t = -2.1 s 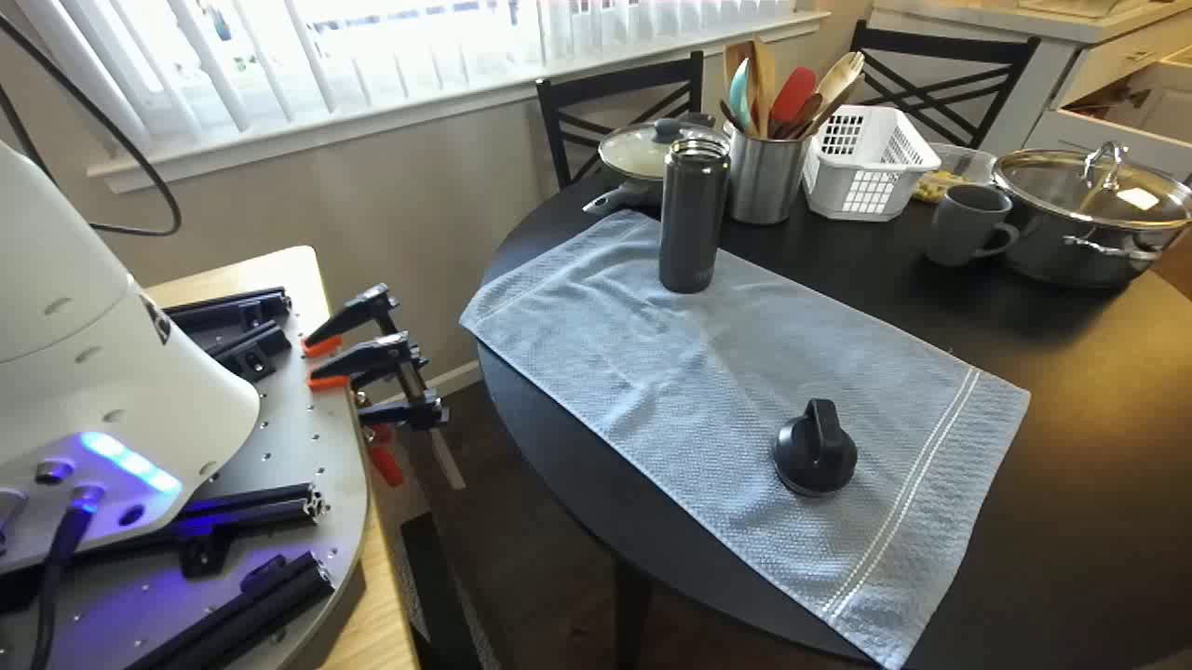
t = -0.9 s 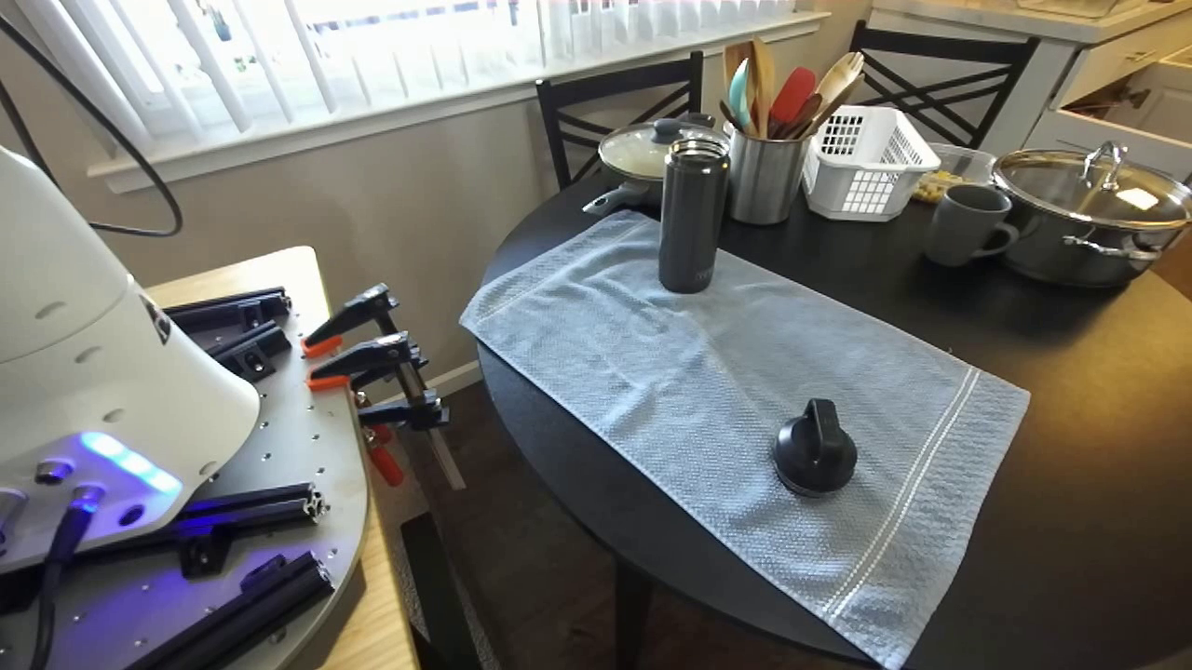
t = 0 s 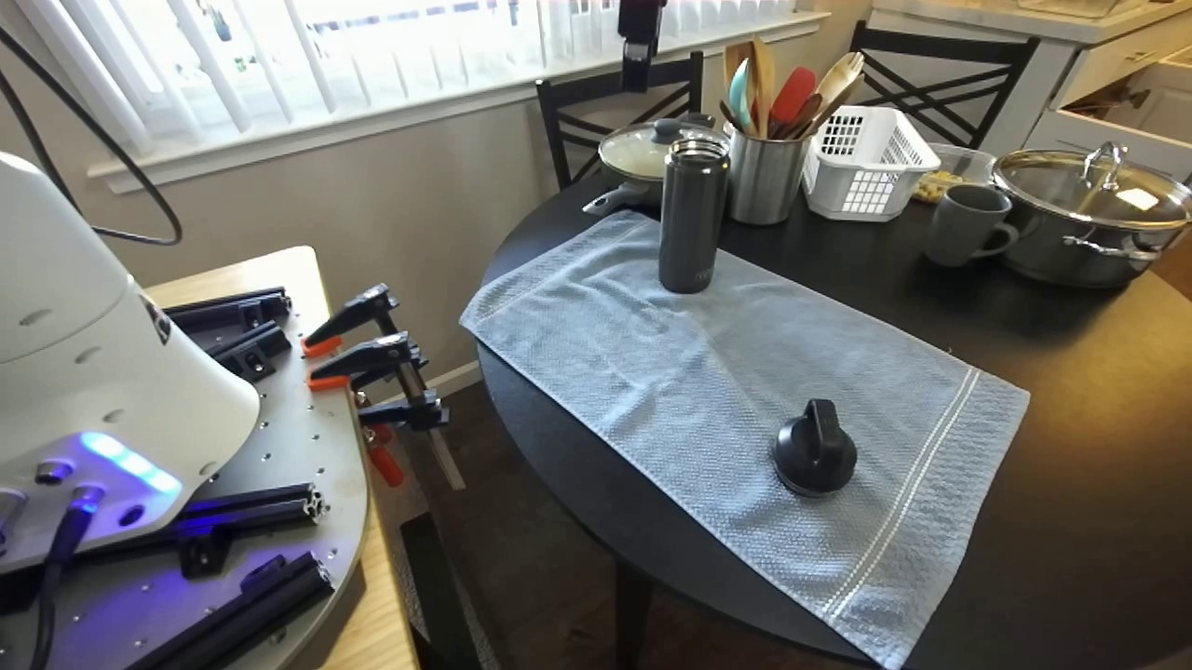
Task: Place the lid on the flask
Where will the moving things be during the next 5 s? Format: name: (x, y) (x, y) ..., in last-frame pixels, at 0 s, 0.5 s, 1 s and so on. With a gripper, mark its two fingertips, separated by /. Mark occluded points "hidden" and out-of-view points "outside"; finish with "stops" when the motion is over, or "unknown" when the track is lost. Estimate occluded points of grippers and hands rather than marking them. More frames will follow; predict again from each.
gripper: (636, 90)/(647, 58) (637, 88)/(649, 56) (756, 184)/(745, 139) (796, 249)/(766, 198) (901, 291)/(853, 239) (916, 282)/(864, 233) (904, 273)/(844, 224) (912, 271)/(835, 230) (876, 290)/(793, 260) (884, 328)/(794, 316) (881, 377)/(786, 358)

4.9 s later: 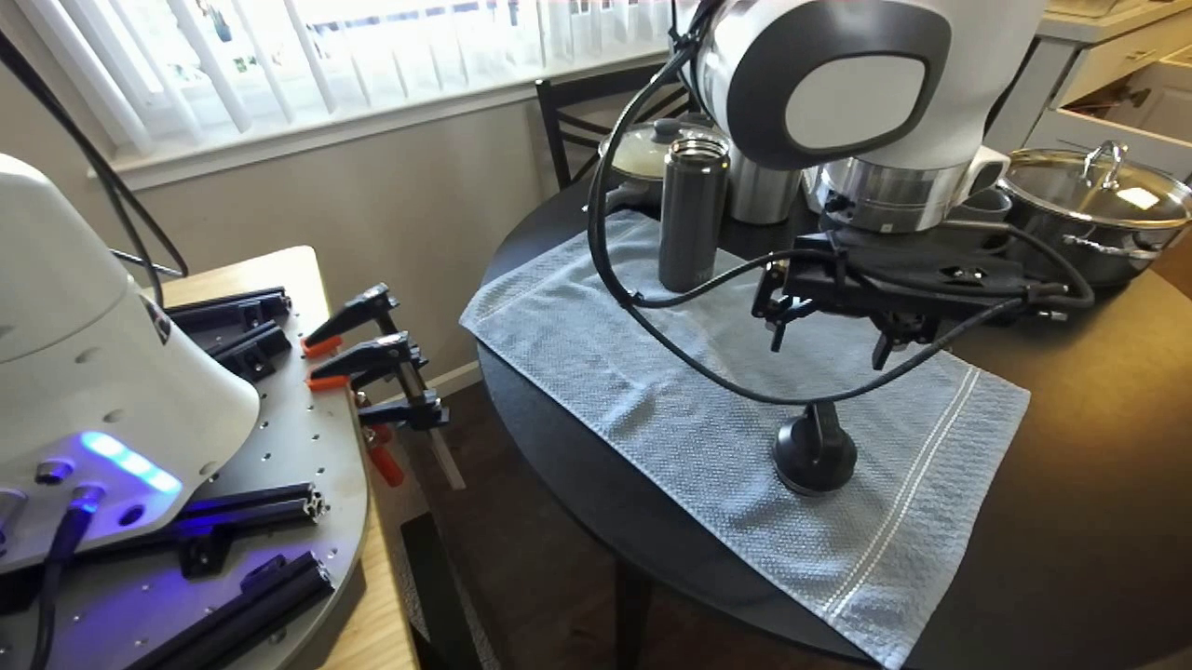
black flask lid: (814, 448) (814, 448) (814, 448) (814, 448) (814, 448) (814, 448) (813, 448) (824, 432) (861, 346) (869, 228) (851, 99)
gripper: (871, 363)/(779, 347) (880, 397)/(785, 376) (855, 411)/(766, 394) (876, 427)/(782, 413) (868, 438)/(775, 423) (844, 431)/(774, 421) (822, 435)/(796, 431) (836, 428)/(813, 425) (869, 327)/(845, 322) (919, 192)/(892, 186) (871, 71)/(849, 65)

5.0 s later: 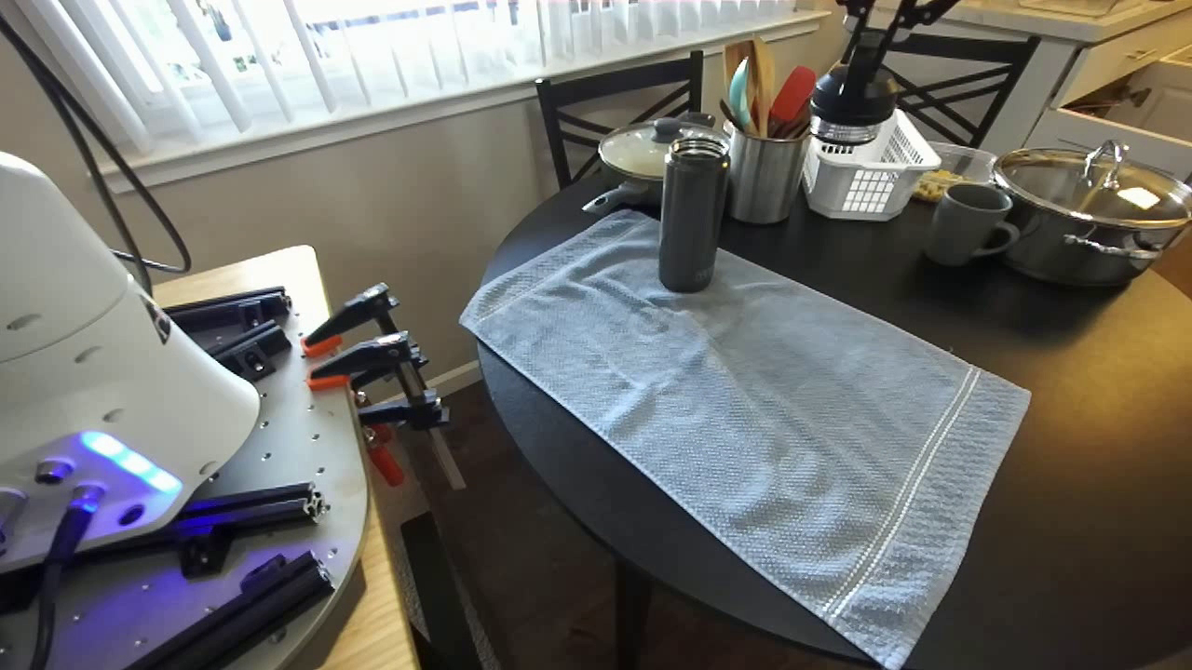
black flask lid: (851, 99) (806, 70) (769, 65) (726, 82) (693, 94) (685, 112) (700, 114) (704, 118) (701, 121) stops
gripper: (871, 71)/(849, 65) (821, 47)/(801, 42) (784, 41)/(765, 37) (740, 60)/(722, 55) (703, 72)/(685, 67) (696, 93)/(679, 89) (716, 94)/(699, 91) (716, 98)/(699, 94) (711, 105)/(694, 102) stops

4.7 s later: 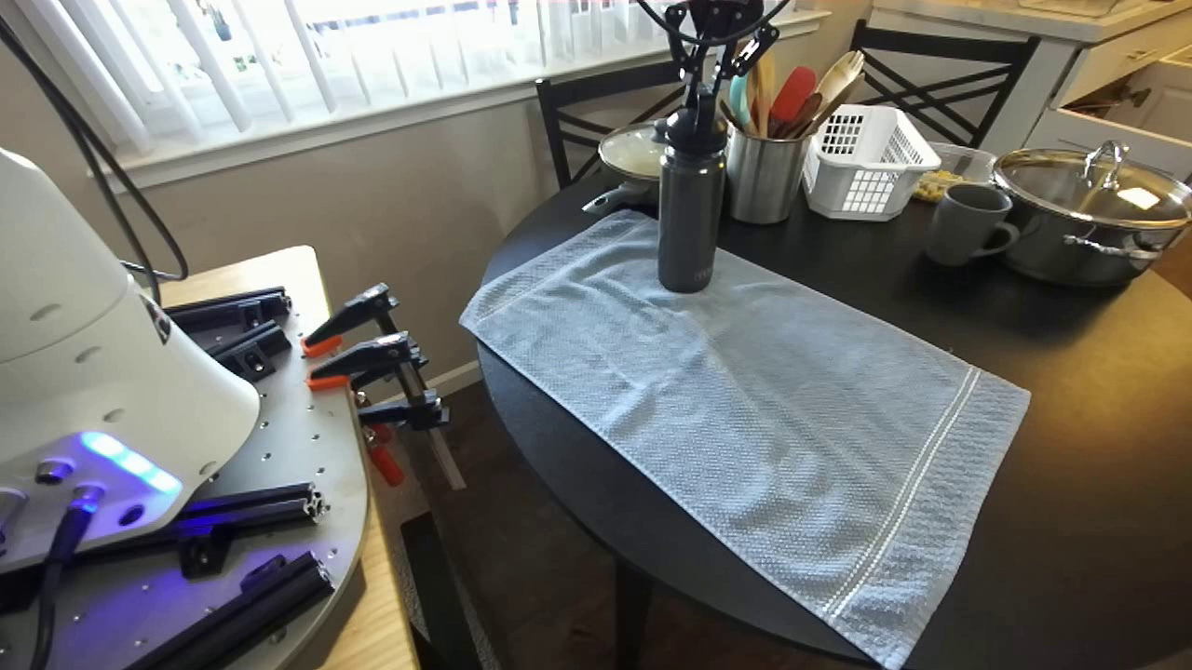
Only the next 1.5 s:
gripper: (706, 112)/(690, 109) (708, 112)/(691, 109) (732, 105)/(685, 98) (770, 74)/(699, 65)

